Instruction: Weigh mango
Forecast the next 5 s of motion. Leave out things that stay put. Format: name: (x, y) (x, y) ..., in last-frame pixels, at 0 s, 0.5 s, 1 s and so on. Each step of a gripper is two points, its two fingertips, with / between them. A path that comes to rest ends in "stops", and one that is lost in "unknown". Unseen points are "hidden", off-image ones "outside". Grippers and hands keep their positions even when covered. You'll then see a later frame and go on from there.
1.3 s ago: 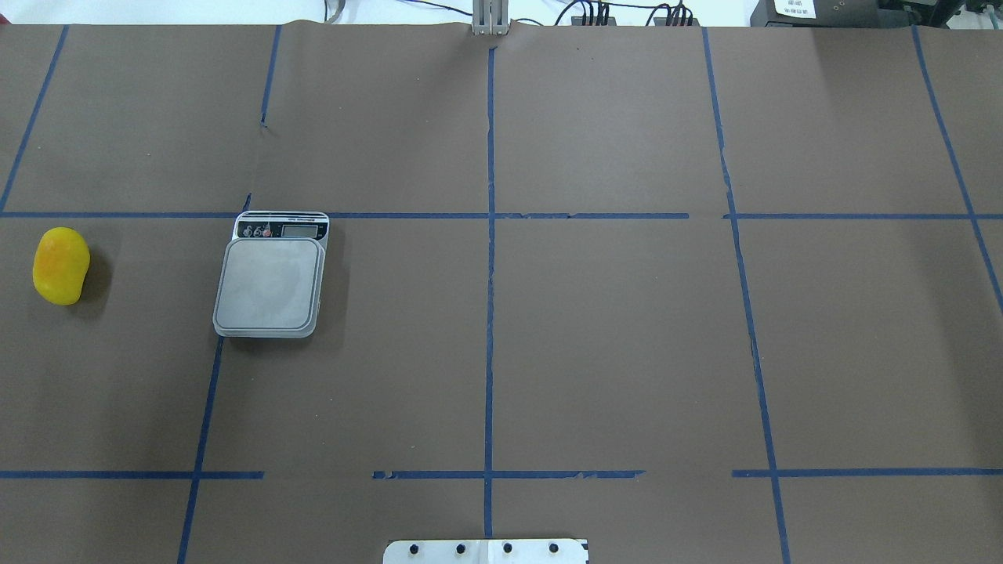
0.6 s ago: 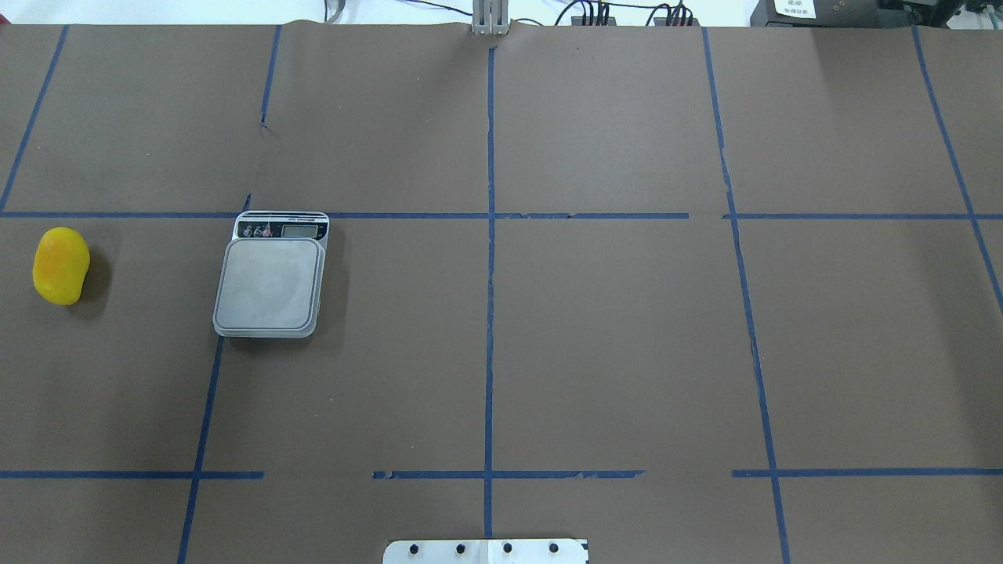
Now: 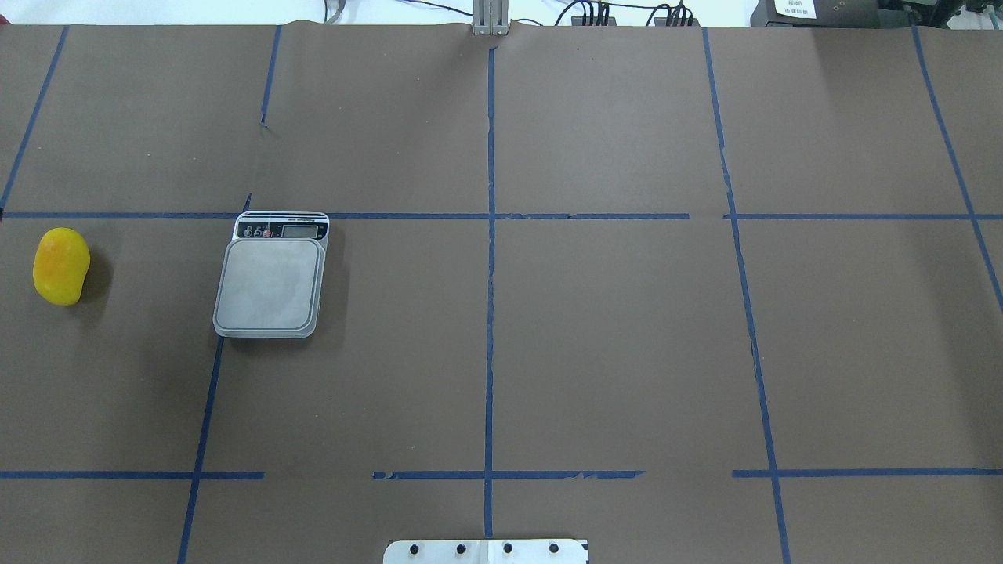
yellow mango: (61, 265) (62, 266) (62, 267) (65, 267) (85, 245) (175, 243) (231, 247) (248, 243) stops
robot's left gripper: outside outside/(44, 238) (24, 253)/(82, 251) (42, 265)/(91, 264) (67, 245)/(106, 243) (153, 227)/(192, 218) (217, 249)/(255, 240) (232, 244)/(270, 236) (237, 249)/(277, 241) (199, 223)/(259, 210) (63, 167)/(129, 162)

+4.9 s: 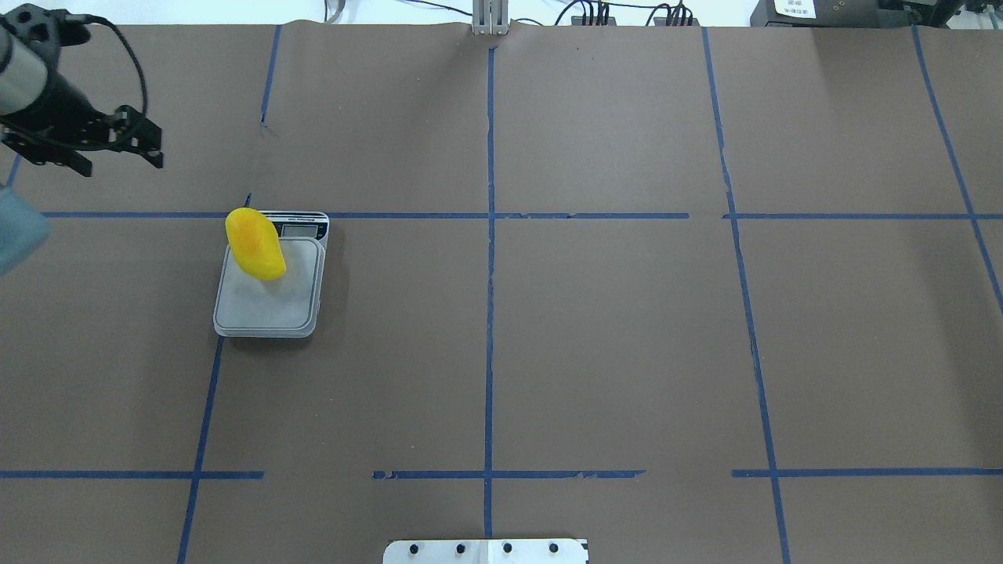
robot's left gripper: (104, 175)/(170, 168) outside/(5, 164) outside outside outside outside outside outside outside stops

